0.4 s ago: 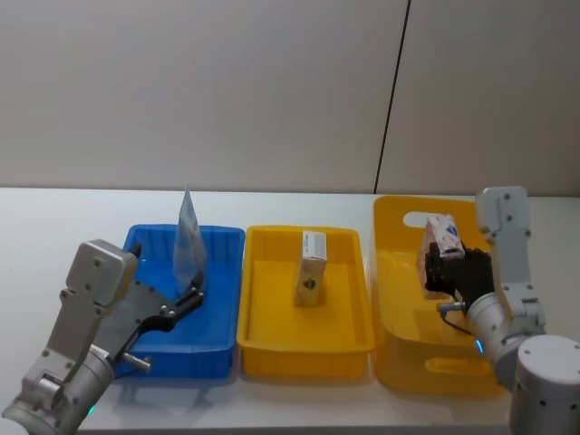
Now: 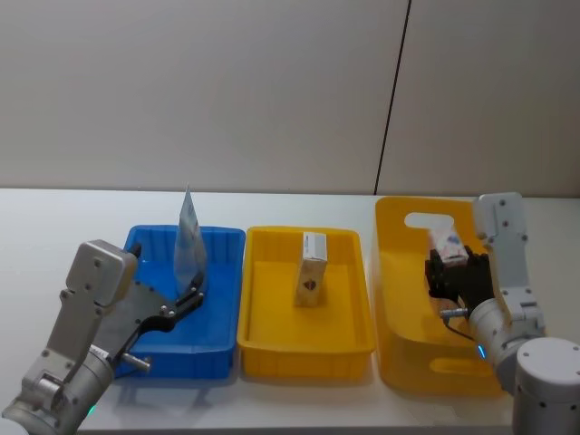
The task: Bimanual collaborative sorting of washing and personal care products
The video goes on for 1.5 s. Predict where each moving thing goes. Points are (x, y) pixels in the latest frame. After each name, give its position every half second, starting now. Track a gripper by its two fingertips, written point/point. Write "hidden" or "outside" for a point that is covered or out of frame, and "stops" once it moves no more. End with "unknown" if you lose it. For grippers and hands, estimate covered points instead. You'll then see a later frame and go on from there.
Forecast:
pink and white packet: (448, 269) (435, 328) stops
robot's right gripper: (436, 255)/(461, 251) (424, 262)/(475, 255) (415, 248)/(474, 242) (406, 202)/(464, 201)

